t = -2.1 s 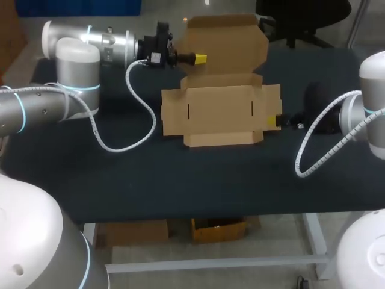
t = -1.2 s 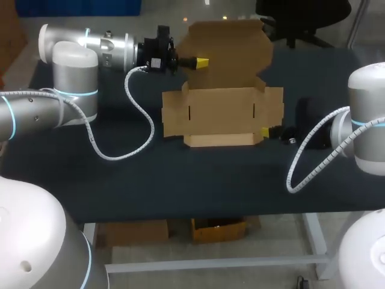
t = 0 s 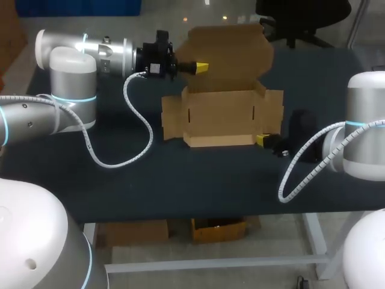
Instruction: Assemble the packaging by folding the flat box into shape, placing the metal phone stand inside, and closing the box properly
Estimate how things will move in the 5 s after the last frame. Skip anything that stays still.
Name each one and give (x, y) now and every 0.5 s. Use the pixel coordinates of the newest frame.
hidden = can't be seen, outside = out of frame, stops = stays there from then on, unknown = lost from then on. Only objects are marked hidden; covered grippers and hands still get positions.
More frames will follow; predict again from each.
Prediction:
robot's left gripper: (203, 65) (203, 65) (203, 65) (203, 65) (203, 65) (203, 65) (203, 65) (203, 65) (203, 65) (203, 72) (203, 79)
robot's right gripper: (263, 139) (249, 142) (238, 144) (229, 142) (226, 143) stops

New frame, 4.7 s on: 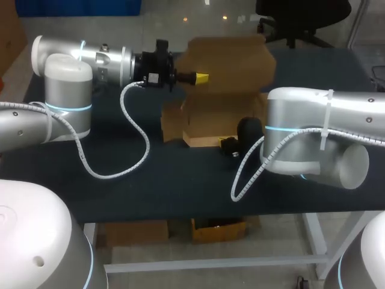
brown cardboard box: (224, 92) (225, 95) (225, 97) (226, 98) stops
robot's left gripper: (203, 75) (203, 81) (202, 86) (204, 87) (205, 90) (205, 93) stops
robot's right gripper: (224, 142) (223, 142) (223, 142) (223, 142) (223, 142) (223, 142) (223, 142) (223, 142) (223, 142) (225, 140) (234, 146)

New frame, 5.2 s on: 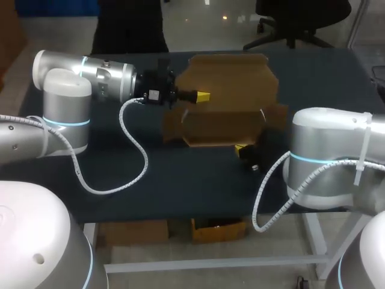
robot's right gripper: (240, 149) (258, 153) (275, 152) (288, 152) (301, 150) (308, 146) (306, 139) (300, 130) (288, 121) (282, 119) (279, 120)

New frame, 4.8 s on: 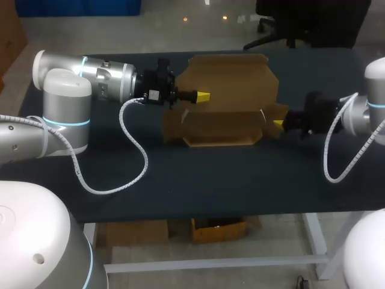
robot's right gripper: (280, 119) (279, 122) (279, 125) (278, 127) (276, 131) (274, 136) (273, 141) (270, 145) (270, 150) (278, 153) (279, 149)

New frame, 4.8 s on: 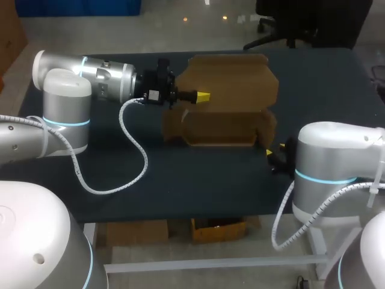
robot's right gripper: (279, 151) (279, 144) (276, 136) (270, 134) (263, 133) (258, 137) (256, 142) (259, 148) (260, 152) (264, 155) (273, 154)

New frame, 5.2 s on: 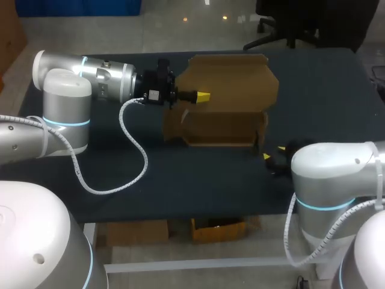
robot's right gripper: (276, 154) (286, 150) (293, 150) (295, 149) (293, 144) (290, 142) (289, 142) (286, 134) (280, 131) (275, 128) (270, 128)

